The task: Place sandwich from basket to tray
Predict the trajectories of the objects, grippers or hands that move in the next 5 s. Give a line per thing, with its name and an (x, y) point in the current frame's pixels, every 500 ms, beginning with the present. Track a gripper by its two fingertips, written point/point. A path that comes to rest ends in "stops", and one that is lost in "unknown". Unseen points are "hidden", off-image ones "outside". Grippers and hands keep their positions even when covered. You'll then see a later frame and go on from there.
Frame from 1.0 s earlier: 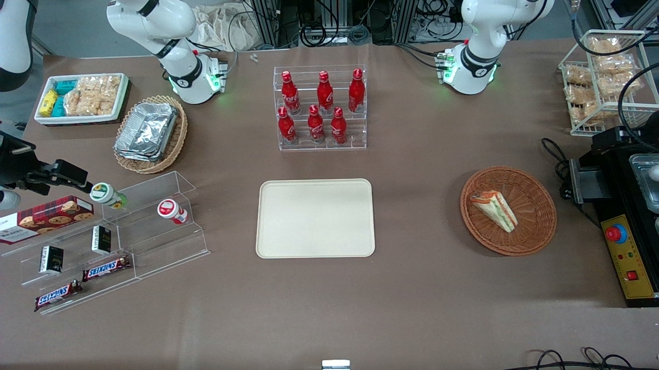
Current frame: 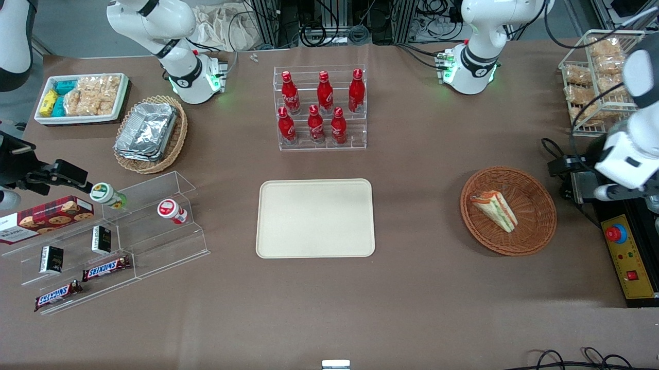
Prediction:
wrapped triangular sandwich: (495, 210) (495, 210) (495, 210) (497, 209) (506, 205) (515, 202) (515, 183) (448, 177) (376, 199) (356, 215) (356, 217)
gripper: (552, 174)/(590, 169) (518, 183)/(548, 173) (494, 205)/(518, 190) (488, 209)/(510, 194) (490, 211)/(503, 201) (512, 203)/(519, 197) (523, 181)/(528, 177) (443, 166)/(448, 165) (368, 184)/(373, 184) (353, 204)/(358, 205) (352, 210)/(364, 211)

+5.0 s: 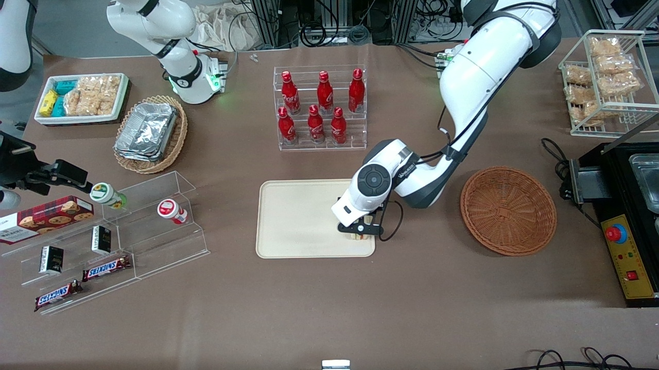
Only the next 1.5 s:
gripper: (353, 210)/(363, 211) (388, 202)/(420, 202) (460, 176)/(499, 172) (498, 176)/(538, 170)

